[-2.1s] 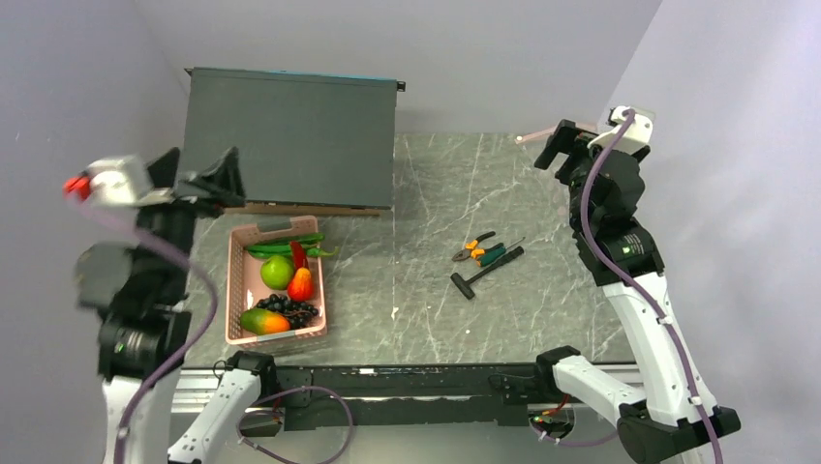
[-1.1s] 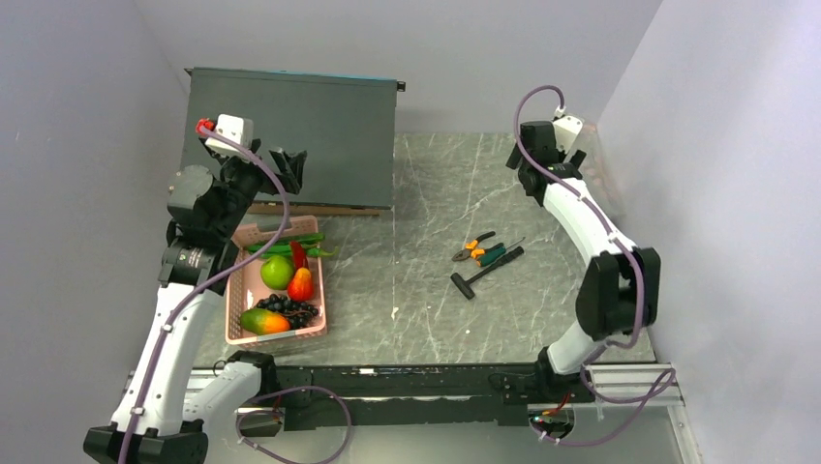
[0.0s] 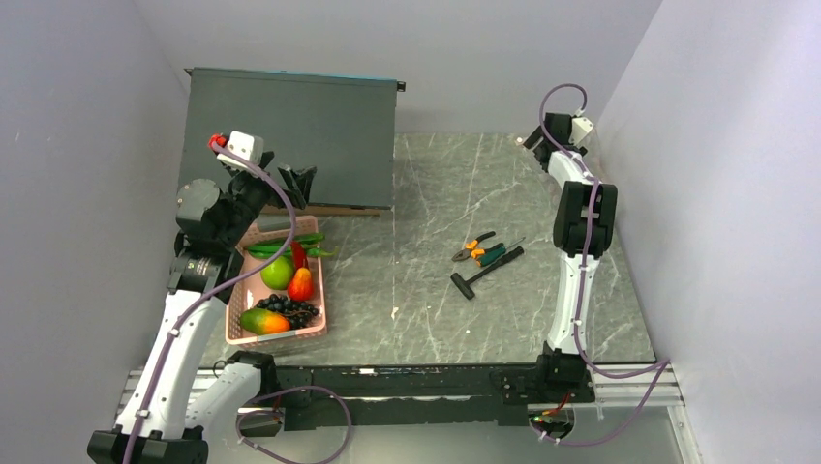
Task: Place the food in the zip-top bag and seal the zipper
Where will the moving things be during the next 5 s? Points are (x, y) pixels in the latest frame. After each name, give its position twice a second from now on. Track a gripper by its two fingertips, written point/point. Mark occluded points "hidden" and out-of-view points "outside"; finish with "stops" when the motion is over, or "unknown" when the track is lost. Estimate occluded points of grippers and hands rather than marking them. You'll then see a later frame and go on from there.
clear zip-top bag with pink zipper: (573, 173) (571, 174) (555, 185) (538, 196) (536, 196) (536, 196) (536, 196) (536, 196) (539, 195) (544, 194) (549, 198)
robot's left gripper: (273, 153)/(313, 167) (269, 154)/(310, 166) (262, 158)/(304, 168) (251, 156)/(294, 165) (234, 152)/(279, 159) (233, 151)/(272, 155) stops
robot's right gripper: (534, 147)/(556, 167) (512, 151)/(532, 172) (493, 168)/(516, 187) (462, 190)/(492, 203) (485, 129)/(517, 142) (481, 150)/(510, 153) (482, 156)/(507, 156) (487, 158)/(508, 160) (494, 161)/(502, 162) (498, 167)/(499, 167) (513, 142)/(513, 142)

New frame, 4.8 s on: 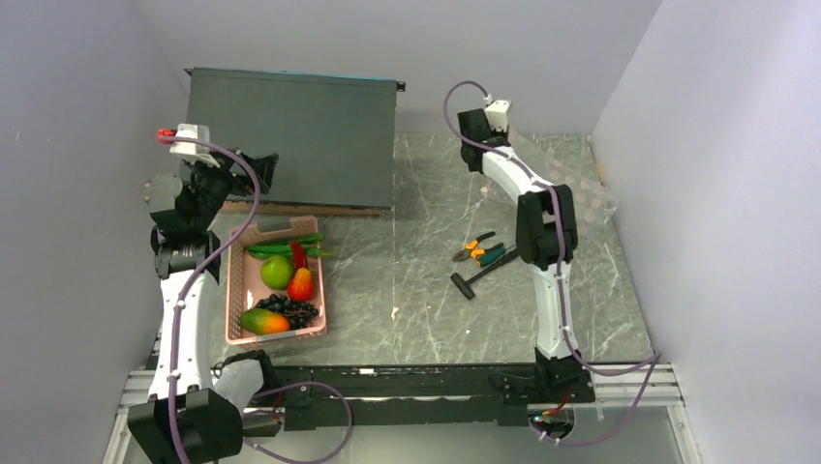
clear zip-top bag with pink zipper: (550, 194) (546, 206) (528, 221) (500, 241) (450, 274) (417, 285) (413, 285) (405, 279) (394, 275) stops
robot's left gripper: (238, 150)/(274, 154) (253, 151)/(290, 158) (312, 175)/(348, 194) (308, 246)/(336, 248) (330, 268)/(347, 263) (353, 275)/(371, 270) (351, 289)/(370, 283) (355, 288)/(359, 287) (351, 286)/(351, 286) stops
robot's right gripper: (505, 156)/(506, 156) (512, 164)/(512, 164) (499, 193)/(499, 193) (478, 218)/(479, 218) (424, 264)/(424, 264) (379, 274)/(379, 274) (378, 270)/(378, 269) (371, 275)/(371, 275) (366, 274)/(375, 268) (356, 284)/(375, 268) (361, 280)/(365, 277)

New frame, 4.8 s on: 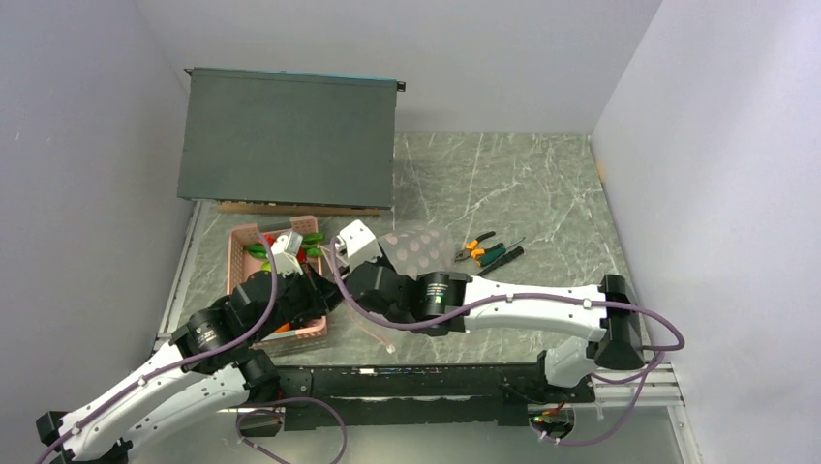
clear zip-top bag with pink zipper: (389, 276) (410, 267) (490, 266) (482, 278) (428, 291) (422, 285) (419, 286) stops
red chili pepper: (299, 261) (299, 261) (299, 261) (299, 261) (299, 261) hidden hidden hidden hidden (283, 246) (301, 252)
robot's left gripper: (349, 289)/(349, 289) (332, 291)/(356, 288) (310, 292)/(341, 287) (296, 299)/(329, 292) (286, 304)/(321, 296) (282, 297)/(321, 290) (268, 257)/(308, 248) (285, 243)/(307, 240) (291, 246)/(296, 245) (270, 232)/(275, 231) (267, 241)/(272, 240)
robot's right gripper: (352, 284)/(368, 271) (391, 271)/(391, 271) (504, 245)/(505, 245) (443, 275)/(443, 275) (387, 292)/(387, 292) (383, 273)/(383, 273) (388, 266)/(388, 266) (385, 274)/(385, 274) (386, 272)/(386, 272) (384, 274)/(385, 273) (379, 274)/(379, 274)

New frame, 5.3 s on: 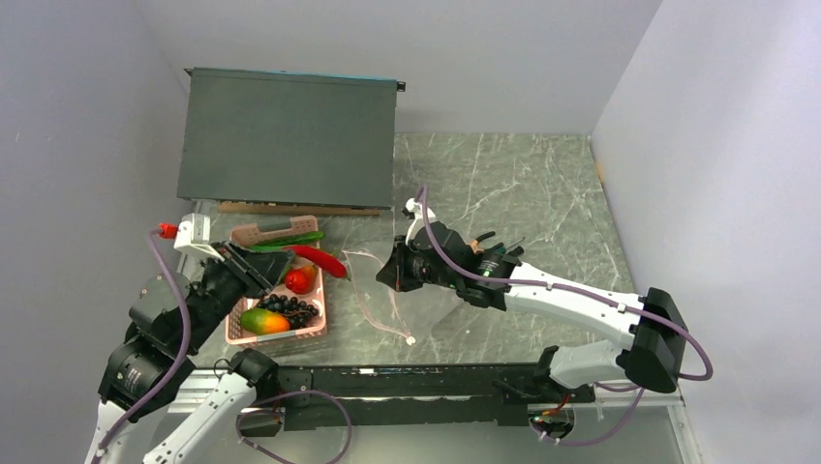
clear zip-top bag with pink zipper: (413, 288) (410, 286) (403, 283) (396, 281) (396, 279) (403, 280) stops
red chili pepper: (317, 259) (347, 273) (363, 278) (394, 299) (416, 313) (427, 310) (435, 308) stops
robot's left gripper: (288, 250)/(291, 249) (318, 260)/(321, 260) (336, 263)/(338, 263) (337, 266)/(345, 264) (320, 264)/(341, 262) (291, 286)/(322, 277) (284, 291)/(315, 275) (284, 268)/(294, 250) (296, 259)/(299, 244) stops
robot's right gripper: (378, 276)/(378, 276) (376, 271)/(376, 271) (371, 261)/(371, 261) (359, 259)/(359, 259) (364, 257)/(364, 257) (379, 258)/(379, 258) (383, 264)/(383, 264) stops

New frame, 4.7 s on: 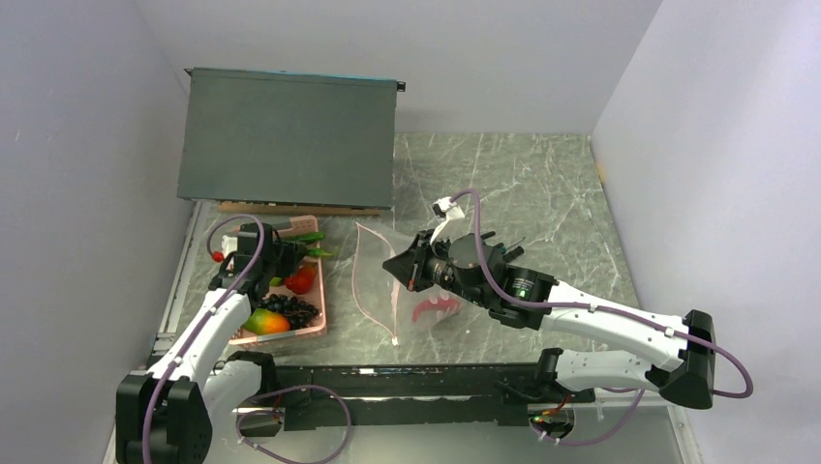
clear zip-top bag with pink zipper: (409, 281) (409, 281) (409, 281) (409, 281) (410, 275) (413, 260) (415, 256) (408, 259) stops
long green chili pepper: (282, 249) (280, 249) (268, 242) (234, 264) (214, 257) (311, 260) (349, 265) (358, 268) (373, 275) hidden hidden
robot's left gripper: (300, 255)/(301, 244) (299, 256)/(300, 250) (289, 259)/(290, 255) (260, 291)/(261, 288) (224, 317)/(227, 314) (301, 303)/(305, 303) (322, 307)/(325, 309) (327, 303)/(330, 304) (347, 298)/(350, 299) (361, 286)/(378, 288) (339, 281)/(359, 287)
robot's right gripper: (385, 262)/(385, 262) (385, 262)/(385, 262) (384, 263)/(385, 263) (386, 263)/(386, 263) (386, 258)/(386, 258) (394, 238)/(394, 238) (393, 234)/(393, 234) (385, 235)/(386, 235) (382, 242)/(383, 242) (382, 245)/(382, 245) (388, 243)/(389, 243)

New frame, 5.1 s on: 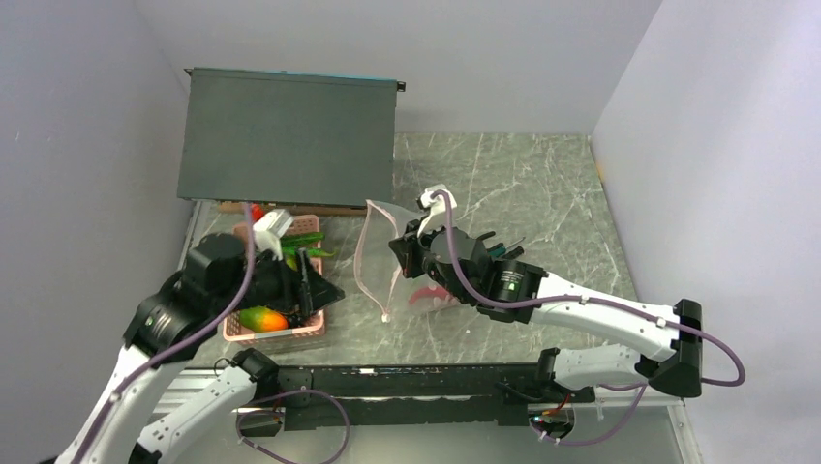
long green chili pepper: (291, 254) (291, 254) (291, 254) (292, 253) (289, 253) (280, 253) (284, 255) (288, 257) (316, 260) (356, 276) (362, 263)
robot's left gripper: (321, 286)/(344, 291) (293, 297)/(315, 283) (298, 277)/(312, 254) (311, 266)/(317, 244) (314, 255)/(315, 250) (302, 259)/(302, 255) (281, 286)/(283, 283) (289, 301)/(293, 300) (314, 311)/(317, 312) (341, 322)/(345, 325) (341, 309)/(344, 311)
robot's right gripper: (391, 242)/(391, 241) (398, 243)/(398, 243) (399, 245)/(399, 245) (402, 245)/(402, 245) (402, 246)/(402, 246) (402, 246)/(402, 246) (399, 248)/(400, 248) (395, 244)/(396, 244) (397, 239)/(398, 239) (403, 234)/(403, 233) (414, 230)/(415, 230)

